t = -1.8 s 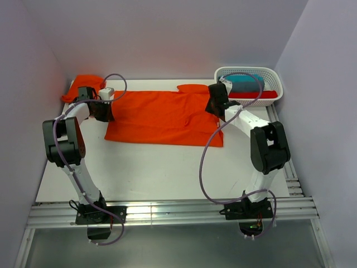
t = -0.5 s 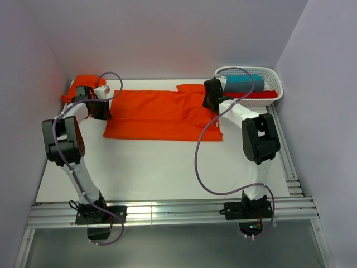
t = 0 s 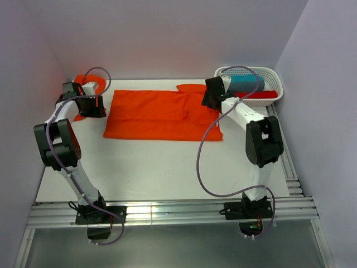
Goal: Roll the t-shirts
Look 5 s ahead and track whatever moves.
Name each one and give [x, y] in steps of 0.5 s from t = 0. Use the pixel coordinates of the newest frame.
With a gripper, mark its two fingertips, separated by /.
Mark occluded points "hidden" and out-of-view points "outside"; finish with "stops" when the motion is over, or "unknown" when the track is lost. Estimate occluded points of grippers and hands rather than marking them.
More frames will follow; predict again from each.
flat orange t-shirt: [165, 114] [165, 114] [165, 114] [165, 114] [165, 114] [164, 119] [162, 136] [161, 140] stops
robot's left gripper: [95, 115]/[106, 115] [99, 131]/[109, 131] [102, 136]/[112, 135] [104, 136]/[112, 135] [107, 136]/[108, 136] [106, 140]/[106, 140] [102, 158]/[102, 158] [93, 160]/[101, 161] [87, 118]/[97, 120] [102, 110]/[110, 110] [106, 114]/[114, 114]
robot's right gripper: [207, 103]/[217, 106] [211, 138]/[221, 143] [210, 133]/[219, 140] [211, 136]/[219, 143] [215, 138]/[217, 140] [219, 140]/[219, 140] [218, 159]/[218, 159] [215, 170]/[220, 174] [214, 124]/[221, 129] [205, 103]/[213, 107] [204, 105]/[211, 109]

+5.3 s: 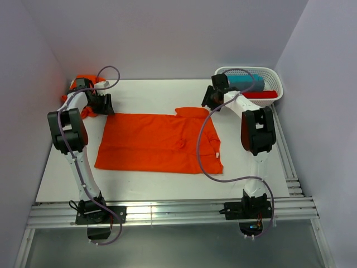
flat orange t-shirt: [161, 142] [161, 142] [161, 142] [160, 142] [160, 142] [160, 146] [160, 150] stops
robot's left gripper: [108, 114]/[115, 114] [112, 114]/[113, 114] [114, 115]/[114, 115] [112, 111]/[112, 111] [110, 111]/[110, 111] [108, 119]/[108, 119] [105, 125]/[105, 125] [107, 134]/[107, 134] [106, 140]/[106, 140] [101, 137]/[108, 137] [98, 132]/[105, 133]
robot's right gripper: [203, 106]/[211, 109] [202, 108]/[210, 110] [204, 109]/[206, 110] [206, 112]/[206, 112] [209, 111]/[209, 111] [212, 122]/[212, 122] [214, 132]/[214, 132] [214, 142]/[214, 142] [211, 149]/[211, 149] [208, 147]/[217, 151] [207, 128]/[212, 131]

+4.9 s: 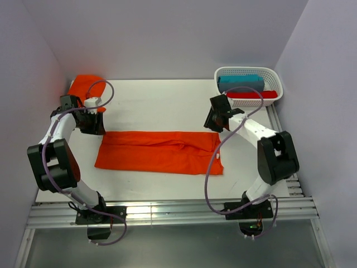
robot's left gripper: [98, 132]/[105, 133] [98, 132]/[105, 133] [98, 132]/[105, 133] [98, 132]/[105, 132] [99, 134]/[106, 135] [99, 136]/[106, 137] [100, 135]/[108, 136] [107, 130]/[114, 131] [109, 137]/[114, 138] [107, 140]/[112, 141] [105, 145]/[109, 146]
robot's right gripper: [206, 127]/[212, 129] [207, 132]/[212, 134] [209, 136]/[210, 137] [210, 134]/[210, 134] [207, 151]/[207, 151] [206, 162]/[209, 163] [199, 152]/[203, 153] [190, 140]/[194, 141] [186, 146]/[191, 147] [185, 152]/[189, 153] [183, 158]/[187, 159]

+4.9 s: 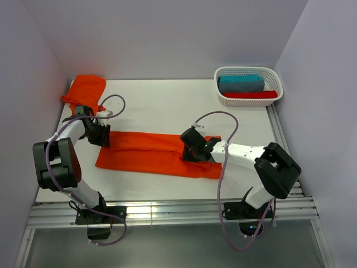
flat orange t-shirt: [160, 155] [160, 155] [160, 155] [160, 155] [160, 155] [160, 155] [168, 153] [176, 152] [182, 151] stops
robot's left gripper: [105, 145]/[110, 146] [105, 144]/[105, 144] [102, 137]/[104, 138] [95, 138]/[105, 140] [96, 136]/[105, 138] [98, 137]/[107, 139] [98, 137]/[107, 139] [99, 137]/[108, 139] [109, 135]/[117, 136] [117, 138]/[124, 137] [118, 139]/[125, 138]
robot's right gripper: [183, 158]/[187, 158] [187, 164]/[191, 165] [187, 164]/[191, 165] [190, 158]/[198, 161] [212, 157]/[223, 164] [212, 156]/[223, 162] [216, 157]/[216, 157] [232, 150]/[232, 150] [225, 140]/[234, 145] [152, 139]/[159, 141] [122, 152]/[128, 152]

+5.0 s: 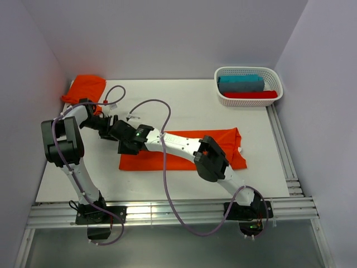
robot's left gripper: [118, 140]/[125, 138] [120, 140]/[126, 139] [124, 140]/[130, 139] [128, 141]/[130, 140] [124, 137]/[124, 137] [125, 137]/[127, 138] [122, 136]/[129, 137] [121, 129]/[129, 130] [118, 129]/[126, 130] [112, 141]/[119, 139] [117, 147]/[123, 144]
robot's right gripper: [122, 152]/[128, 153] [118, 162]/[123, 162] [119, 166]/[125, 166] [123, 168]/[123, 168] [124, 171]/[124, 171] [117, 168]/[117, 168] [121, 164]/[121, 164] [129, 166]/[129, 166] stops

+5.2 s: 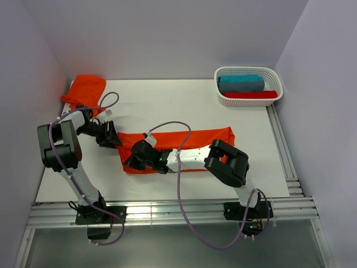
robot's left gripper: [117, 147]/[122, 144] [121, 147]/[123, 146] [122, 144]/[123, 144] [127, 144]/[129, 145] [130, 144]/[133, 146] [132, 145]/[137, 148] [133, 146]/[138, 149] [134, 146]/[141, 151] [136, 128]/[146, 134] [120, 125]/[129, 126] [124, 137]/[132, 137]
robot's right gripper: [125, 163]/[125, 163] [125, 165]/[125, 165] [127, 165]/[127, 165] [133, 167]/[133, 167] [134, 168]/[134, 168] [133, 164]/[136, 165] [129, 158]/[131, 159] [134, 163]/[135, 164] [133, 165]/[133, 165] [133, 168]/[133, 168] [133, 168]/[133, 168]

